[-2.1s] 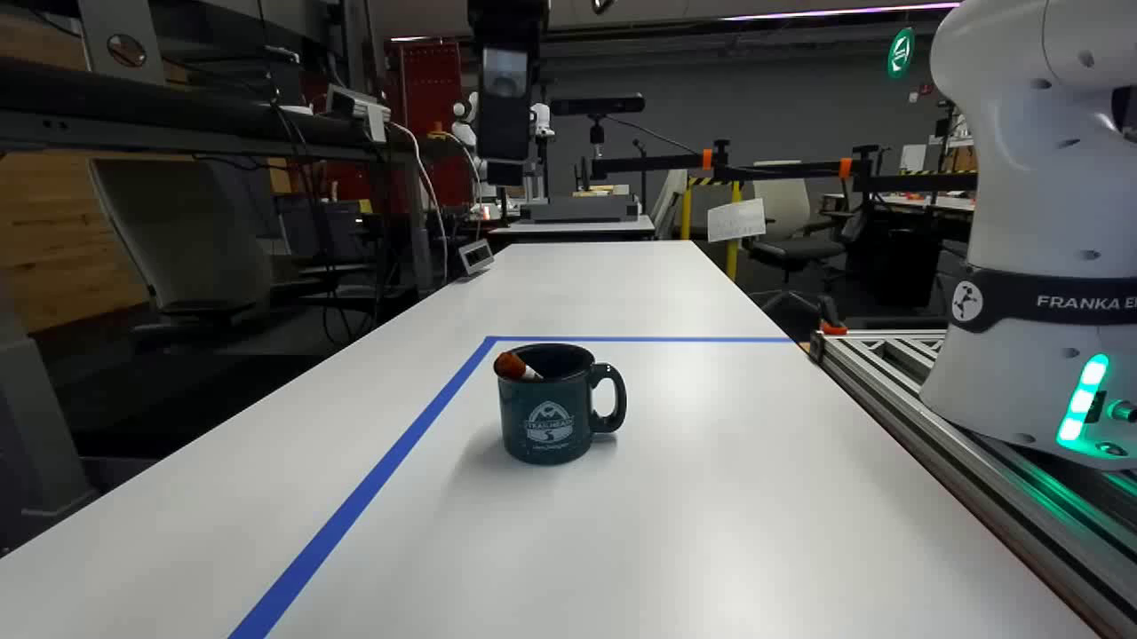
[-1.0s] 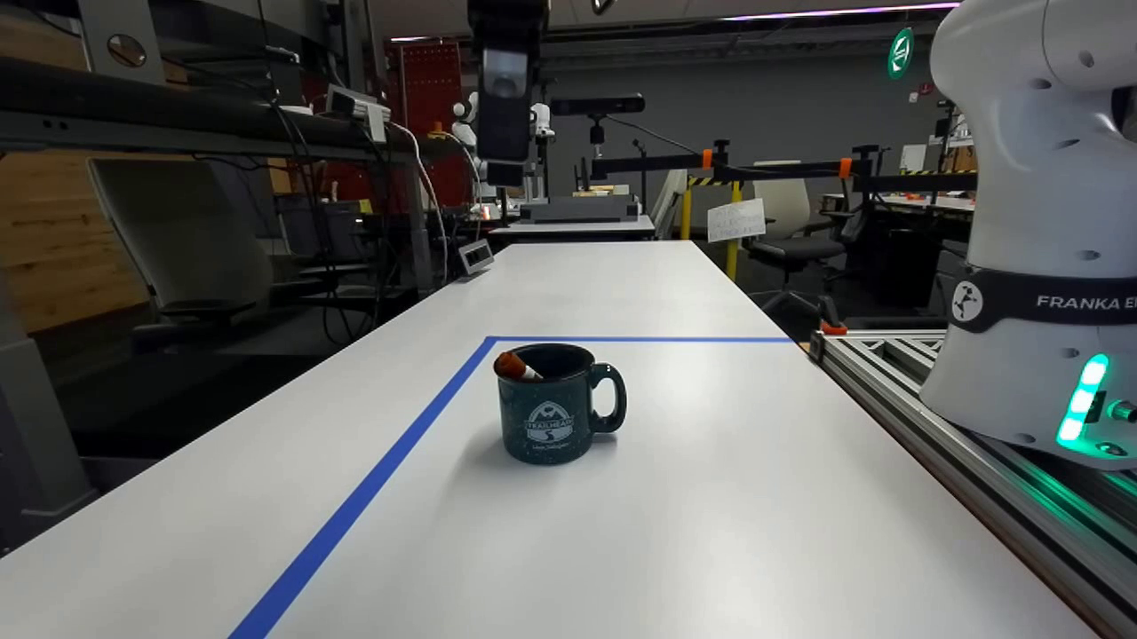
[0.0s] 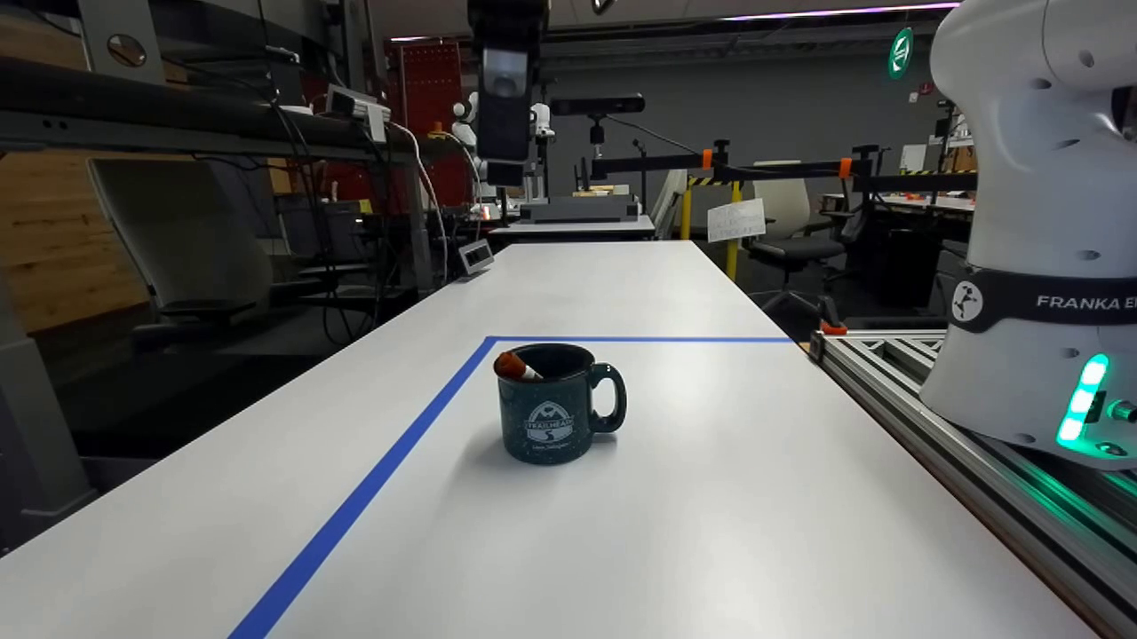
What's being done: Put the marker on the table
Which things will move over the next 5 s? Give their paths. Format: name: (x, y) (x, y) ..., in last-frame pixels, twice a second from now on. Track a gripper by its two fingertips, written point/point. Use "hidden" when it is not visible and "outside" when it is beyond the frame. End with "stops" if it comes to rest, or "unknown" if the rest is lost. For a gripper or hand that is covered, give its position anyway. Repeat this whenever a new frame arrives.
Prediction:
gripper: (504, 188)/(505, 169) (504, 188)/(505, 169) (528, 207)/(560, 221) (554, 231)/(583, 239) (561, 236)/(587, 242) (534, 231)/(574, 230) (533, 251)/(575, 255) (521, 278)/(555, 295) (520, 281)/(554, 299) (510, 291)/(550, 315) (523, 319)/(549, 335)

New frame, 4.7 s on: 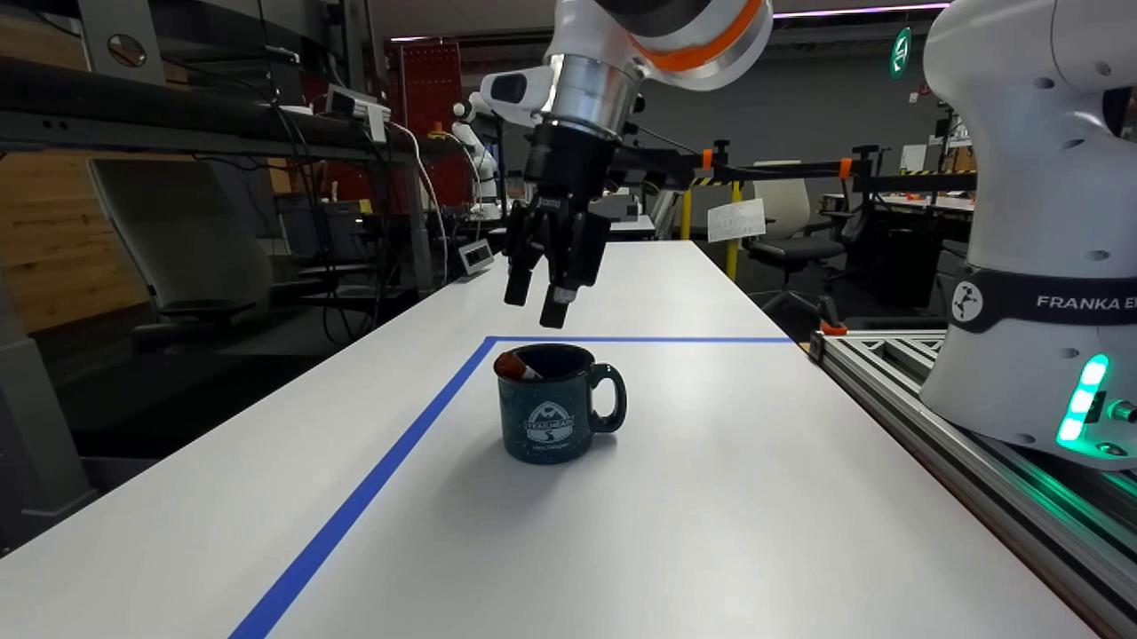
marker with red-brown cap: (538, 387) (538, 387) (538, 387) (538, 387) (538, 387) (538, 386) (529, 369) (519, 351) (507, 311) (532, 290) (571, 304)
gripper: (514, 304)/(551, 326) (530, 327)/(553, 341) (532, 333)/(558, 349) (527, 340)/(549, 354) (529, 364)/(550, 379) (525, 391)/(538, 401) (520, 394)/(529, 401) (508, 360)/(516, 367) (488, 320)/(494, 327) (523, 294)/(526, 300) (562, 309)/(564, 313)

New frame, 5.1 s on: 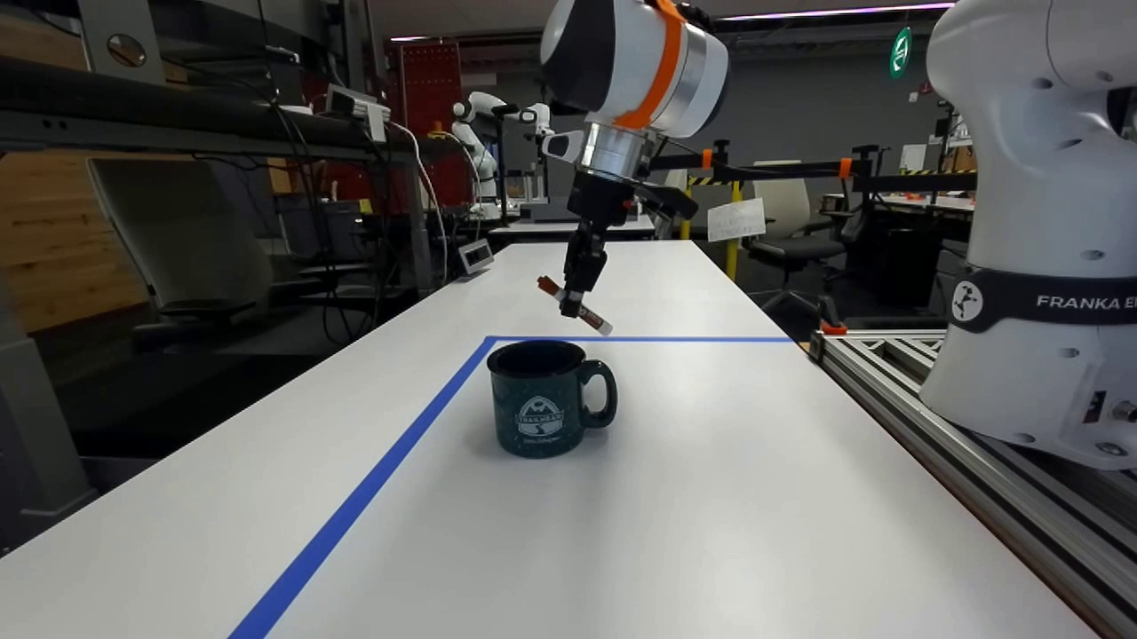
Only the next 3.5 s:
marker with red-brown cap: (576, 307) (602, 329) (613, 344) (600, 374) stops
gripper: (566, 312)/(568, 316) (595, 336)/(597, 339) (604, 351)/(607, 354) (592, 359)/(598, 366) (573, 337)/(584, 355) (581, 329)/(582, 345) (538, 287)/(534, 308) (508, 256)/(502, 279)

